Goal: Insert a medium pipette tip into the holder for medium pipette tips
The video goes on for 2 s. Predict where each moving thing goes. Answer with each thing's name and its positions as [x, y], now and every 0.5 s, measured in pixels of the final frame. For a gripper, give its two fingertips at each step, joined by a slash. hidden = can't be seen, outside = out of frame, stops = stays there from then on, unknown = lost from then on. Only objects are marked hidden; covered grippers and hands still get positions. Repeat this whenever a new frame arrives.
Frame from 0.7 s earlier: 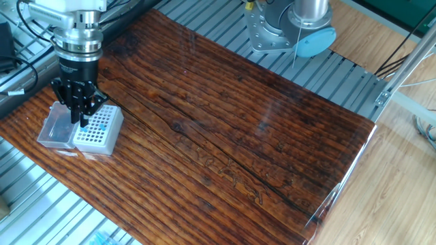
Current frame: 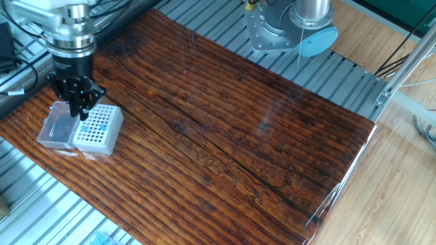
gripper: [86, 119]/[77, 116] [99, 118]/[99, 117] [135, 126]/[135, 126] [157, 121]/[156, 121] [162, 118]/[162, 118]

